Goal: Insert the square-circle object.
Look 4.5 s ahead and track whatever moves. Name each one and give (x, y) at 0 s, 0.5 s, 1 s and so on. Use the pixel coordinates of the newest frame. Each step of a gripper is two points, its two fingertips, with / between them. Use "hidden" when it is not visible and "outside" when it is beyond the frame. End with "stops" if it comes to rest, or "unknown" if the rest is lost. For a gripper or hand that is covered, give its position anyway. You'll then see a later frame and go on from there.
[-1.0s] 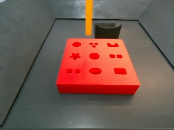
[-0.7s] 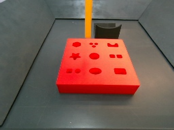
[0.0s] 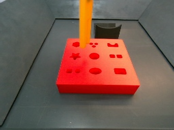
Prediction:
orange two-pronged square-circle peg: (86, 13) (84, 20) (82, 26) (82, 33) (80, 38) (73, 47) (71, 48) (71, 54) (70, 60) (69, 64)
gripper: outside (90, 8)/(80, 4) (85, 12)/(79, 7) (80, 19)/(81, 14) (77, 28)/(79, 21) (71, 38)/(74, 31) (68, 39)/(71, 32) (68, 46)/(71, 38) (67, 54)/(70, 46) (66, 58)/(70, 50)

